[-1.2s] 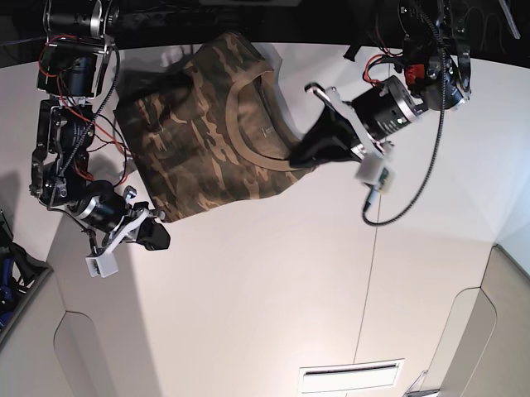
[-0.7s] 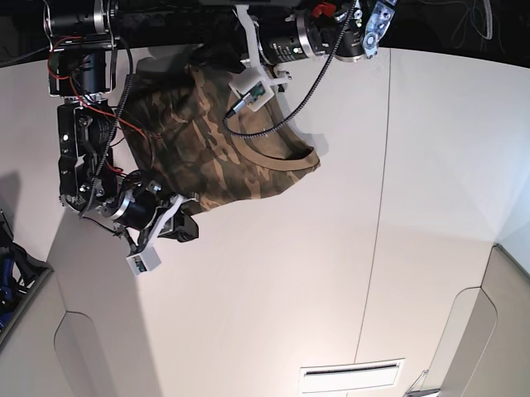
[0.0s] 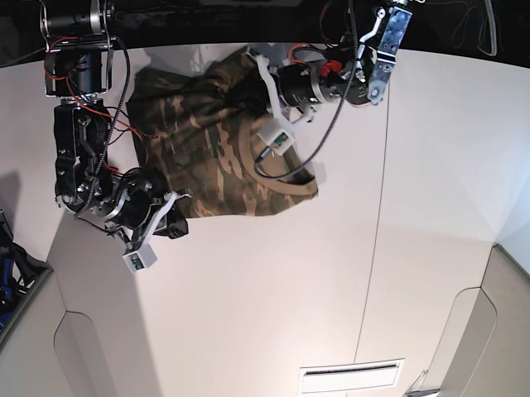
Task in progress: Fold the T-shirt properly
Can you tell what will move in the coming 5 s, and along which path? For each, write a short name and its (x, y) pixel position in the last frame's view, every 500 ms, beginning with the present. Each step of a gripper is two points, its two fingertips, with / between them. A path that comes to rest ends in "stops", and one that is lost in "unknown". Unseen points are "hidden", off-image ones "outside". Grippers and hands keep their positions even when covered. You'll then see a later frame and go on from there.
camouflage T-shirt: (219, 139) (236, 146) (253, 152) (259, 155) (258, 155) (263, 154) (268, 154) stops
robot's left gripper: (228, 99)/(227, 98) (293, 191)/(292, 190) (300, 207)/(299, 206) (304, 223)/(303, 223) (339, 164)/(338, 163) (325, 185)/(324, 184) (337, 190)/(336, 189) (393, 147)/(392, 146) (408, 11)/(407, 11) outside outside
robot's right gripper: (182, 233)/(182, 233) (184, 222)/(184, 222) (201, 160)/(201, 160) (183, 162)/(183, 162) (155, 147)/(155, 147) (200, 133)/(200, 134) (219, 124)/(218, 124) (150, 105)/(149, 105) (121, 14)/(121, 14) outside outside

